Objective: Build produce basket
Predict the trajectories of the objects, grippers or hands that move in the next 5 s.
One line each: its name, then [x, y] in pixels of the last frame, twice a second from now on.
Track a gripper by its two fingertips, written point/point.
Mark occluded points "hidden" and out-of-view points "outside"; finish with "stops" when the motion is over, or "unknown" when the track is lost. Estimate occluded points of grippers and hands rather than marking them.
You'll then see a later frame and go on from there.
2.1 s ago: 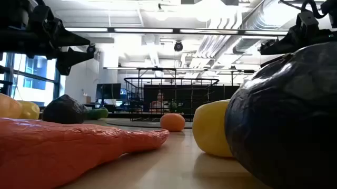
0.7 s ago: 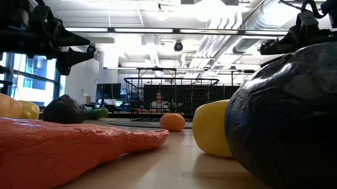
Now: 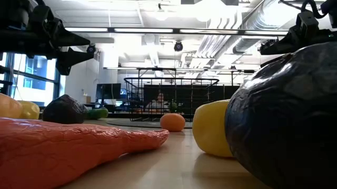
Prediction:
robot's left gripper: [94, 56]/[91, 44] [94, 56]/[91, 44] [94, 56]/[91, 44] [94, 56]/[91, 44] [94, 56]/[91, 44] [92, 59]/[90, 45] [86, 60]/[91, 49] [79, 70]/[88, 65] [74, 83]/[86, 82] [67, 93]/[82, 95] [65, 101]/[81, 106]

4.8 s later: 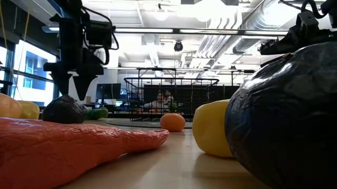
round yellow-orange fruit: hidden hidden hidden hidden hidden hidden hidden hidden hidden [132, 48] [144, 70]
robot's left gripper: [67, 98]/[82, 101] [65, 105]/[82, 110] [65, 110]/[83, 116] [65, 112]/[83, 119] [66, 112]/[82, 118] [69, 113]/[80, 118] [75, 105]/[85, 108] [92, 85]/[101, 85] [110, 64]/[117, 61] [134, 48]/[140, 46] [147, 72]/[153, 72]

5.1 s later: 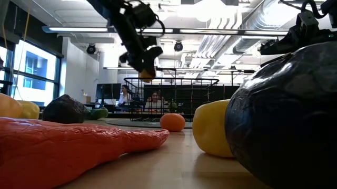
round yellow-orange fruit: [146, 75] [145, 90] [143, 107] [143, 112] stops
robot's left gripper: [147, 77]/[153, 77] [146, 92]/[153, 92] [144, 92]/[153, 93] [148, 83]/[158, 83] [147, 56]/[157, 55] [142, 48]/[151, 45] [145, 45]/[152, 41] [145, 40]/[155, 25] [142, 32]/[156, 9] [136, 24]/outside [110, 19]/outside

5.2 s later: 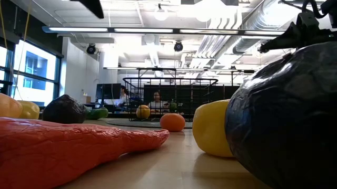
robot's left gripper: [102, 19]/outside [78, 38]/[90, 14] [75, 60]/[86, 43] [83, 69]/[92, 56] [85, 71]/[95, 60] stops
robot's right gripper: [260, 49]/[260, 69] [258, 39]/[259, 61] [261, 12]/[262, 34] [248, 30]/[257, 45] [244, 49]/[254, 61] [253, 78]/[258, 78] [257, 100]/[258, 93] [260, 117]/[262, 104] [264, 125]/[267, 112] [266, 124]/[268, 116] [269, 117]/[273, 110]

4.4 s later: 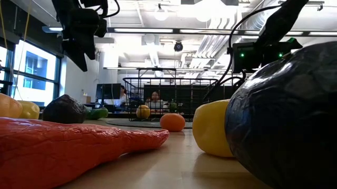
oblong orange-yellow mango: hidden hidden [249, 95] [251, 77] [235, 53] [212, 38] [195, 43] [187, 68] [185, 78] [185, 87] [178, 102]
robot's right gripper: [265, 124]/[267, 115] [270, 120]/[273, 113] [258, 104]/[265, 98] [256, 83]/[266, 78] [233, 58]/[244, 56] [208, 43]/[219, 44] [190, 49]/[201, 51] [183, 76]/[194, 77] [182, 84]/[194, 84] [183, 86]/[196, 86] [183, 87]/[198, 88]

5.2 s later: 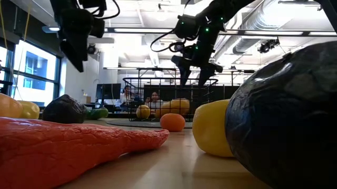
yellow lemon: [26, 111] [26, 111] [26, 111] [26, 111] [26, 111] [26, 111] [25, 111] [25, 111] [29, 107] [36, 100] [62, 80]
robot's left gripper: [81, 72]/[85, 62] [61, 63]/[60, 47] [56, 55]/[25, 36] [56, 71]/[10, 57] [46, 94]/outside [43, 110]/outside [43, 118]/outside [24, 125]/outside [23, 125]/outside [24, 119]/[2, 115] [61, 94]/[50, 90]
robot's right gripper: [182, 87]/[197, 89] [169, 70]/[184, 75] [164, 55]/[178, 62] [178, 46]/[192, 49] [183, 46]/[195, 48] [186, 47]/[198, 49] [188, 48]/[199, 49] [188, 48]/[200, 50] [189, 48]/[201, 50] [190, 47]/[202, 49] [196, 35]/[208, 39]

